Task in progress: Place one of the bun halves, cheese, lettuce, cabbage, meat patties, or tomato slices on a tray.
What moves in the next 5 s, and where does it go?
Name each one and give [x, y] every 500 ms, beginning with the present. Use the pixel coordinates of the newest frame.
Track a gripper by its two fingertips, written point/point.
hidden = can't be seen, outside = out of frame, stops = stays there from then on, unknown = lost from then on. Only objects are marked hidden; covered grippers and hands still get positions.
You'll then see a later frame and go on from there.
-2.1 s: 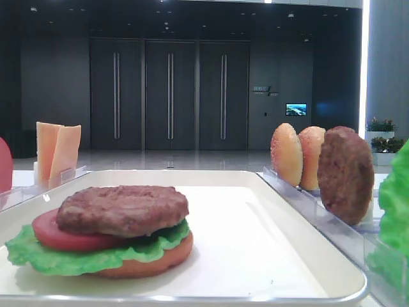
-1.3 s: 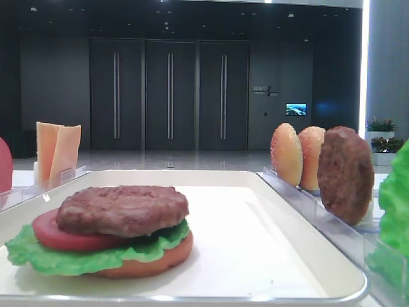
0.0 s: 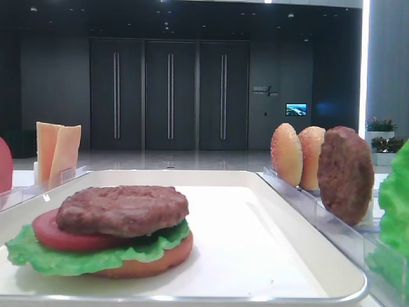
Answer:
black robot gripper: outside outside [0, 96]/[9, 94] [4, 86]/[35, 84] [60, 81]/[95, 79] [56, 104]/[91, 103] [53, 122]/[88, 123] [50, 130]/[86, 132] [50, 139]/[87, 142] [50, 145]/[85, 148] [58, 144]/[72, 146]

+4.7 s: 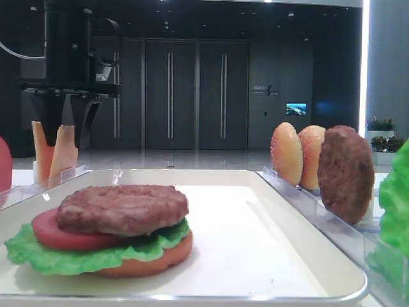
orange cheese slice: [64, 157] [64, 155] [85, 93] [40, 50] [17, 27] hidden [64, 52] [108, 99] [132, 131] [134, 144] [131, 158]
black robot gripper: [51, 145]/[78, 148] [62, 143]/[69, 145] [81, 79]/[86, 81] [33, 33]/[40, 34] [9, 10]/[16, 10] outside [46, 27]/[56, 24] [94, 72]/[106, 69] [119, 102]/[132, 99] [120, 117]/[132, 114] [110, 137]/[128, 129]

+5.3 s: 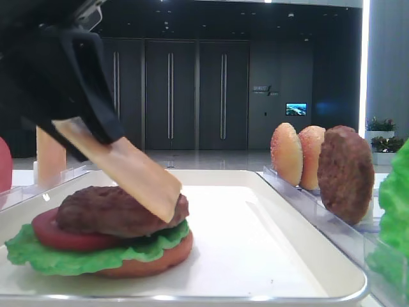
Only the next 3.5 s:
orange cheese slice: [118, 167] [110, 195] stops
black robot gripper: [83, 160]/[114, 140] [20, 122]/[70, 86] outside outside outside outside outside outside

